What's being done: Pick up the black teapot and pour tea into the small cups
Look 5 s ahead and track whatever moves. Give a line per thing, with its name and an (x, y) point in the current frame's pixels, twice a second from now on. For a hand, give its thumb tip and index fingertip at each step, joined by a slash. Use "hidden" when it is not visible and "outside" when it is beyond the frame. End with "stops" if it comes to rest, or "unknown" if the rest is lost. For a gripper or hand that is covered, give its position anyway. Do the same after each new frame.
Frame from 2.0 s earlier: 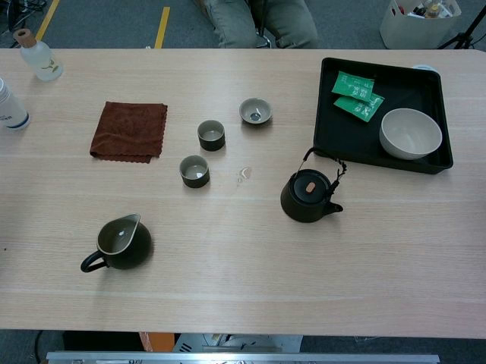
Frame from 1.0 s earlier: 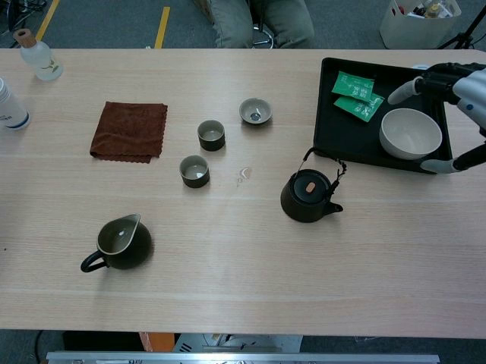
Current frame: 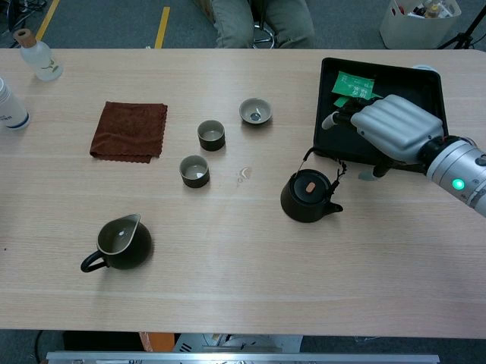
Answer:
black teapot: (309, 193) (307, 191) (292, 188) (285, 189) (285, 189) (285, 189) (287, 194) (293, 205) (300, 210) stops
five-fingered robot hand: (359, 176)/(323, 127) (340, 176)/(304, 131) (313, 162)/(276, 119) (300, 165)/(266, 122) (272, 180)/(241, 130) (267, 184)/(242, 135) (267, 204)/(239, 155) (275, 230)/(239, 180) (288, 244)/(246, 192) (286, 233)/(245, 179) (269, 230)/(232, 183)

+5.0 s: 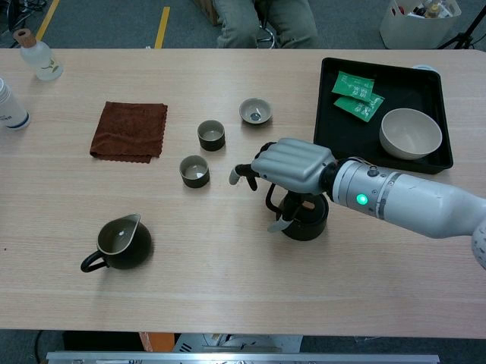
black teapot: (301, 210) (305, 211) (312, 215) (314, 216) (314, 216) (310, 216) (294, 219) (286, 224) (285, 224) (293, 223) (309, 222)
five-fingered robot hand: (269, 230)/(232, 183) (284, 227)/(246, 178) (318, 224)/(280, 171) (334, 222)/(299, 170) (328, 217)/(295, 169) (300, 216)/(267, 169) (269, 222)/(233, 174) (257, 232)/(218, 182) (244, 262)/(198, 215) (267, 271)/(219, 225) (288, 269)/(236, 221)

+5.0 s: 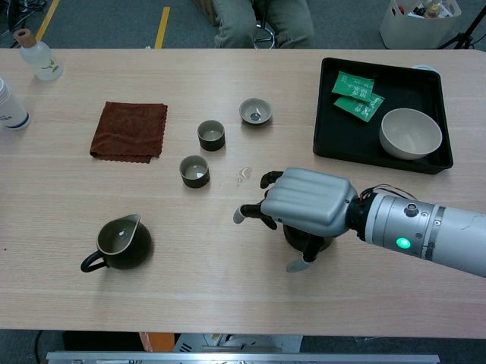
black teapot: (309, 222) (316, 221) (317, 220) (317, 220) (317, 220) (310, 216) (295, 208) (284, 203) (280, 201) stops
five-fingered robot hand: (288, 269)/(236, 221) (316, 246)/(268, 193) (352, 245)/(308, 188) (355, 231)/(308, 167) (371, 232)/(322, 165) (356, 219)/(310, 155) (339, 195)/(298, 131) (325, 175)/(288, 112) (323, 176)/(293, 128) (317, 185)/(291, 148) (300, 186)/(276, 149)

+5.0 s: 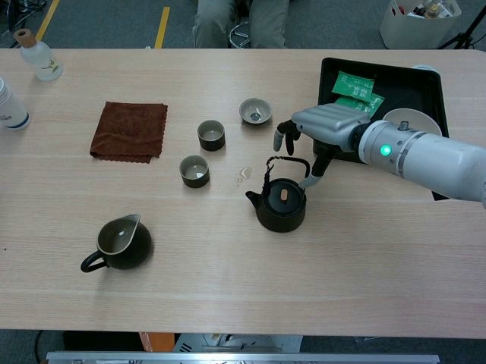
black teapot: (280, 201) (280, 201) (282, 204) (283, 206) (283, 206) (283, 206) (283, 206) (286, 205) (275, 196) (278, 187) (298, 168)
five-fingered robot hand: (300, 186)/(276, 149) (291, 196)/(269, 162) (292, 201)/(271, 169) (291, 205)/(271, 176) (289, 206)/(271, 176) (287, 209)/(269, 181) (295, 211)/(277, 186) (294, 209)/(286, 189) (282, 206)/(286, 187) (280, 189)/(291, 169) (284, 158)/(309, 141)

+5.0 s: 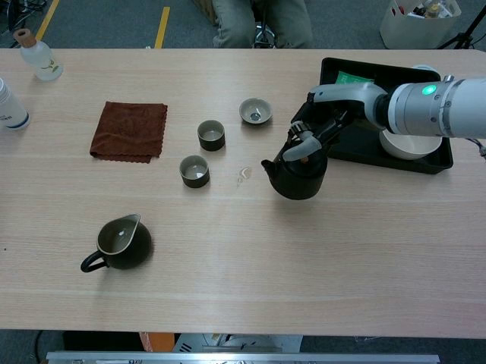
black teapot: (298, 168) (311, 156) (313, 144) (300, 132) (279, 119) (262, 105) (249, 98) (238, 99) stops
five-fingered robot hand: (284, 158)/(309, 141) (292, 133)/(317, 125) (297, 119)/(320, 114) (279, 110)/(301, 104) (252, 100)/(273, 93) (232, 86)/(251, 81) (214, 83)/(232, 79) (200, 88)/(219, 82) (197, 92)/(215, 85) stops

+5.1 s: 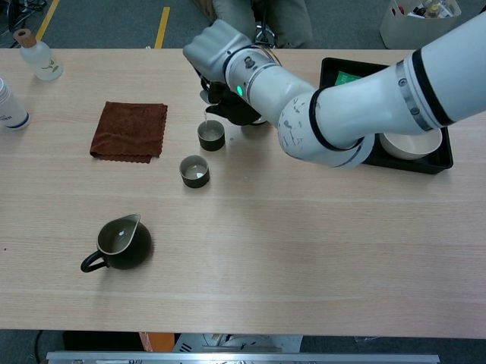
black teapot: (237, 99) (240, 100) (240, 108) (238, 103) (268, 128) (290, 155) (291, 170) stops
five-fingered robot hand: (200, 93)/(217, 84) (204, 94)/(221, 85) (204, 100)/(222, 93) (207, 89)/(227, 83) (245, 110)/(264, 105) (273, 141)/(287, 136) (277, 160)/(290, 155) (278, 169)/(291, 161) (279, 164)/(272, 145) (319, 134)/(302, 98) (410, 120)/(397, 74)

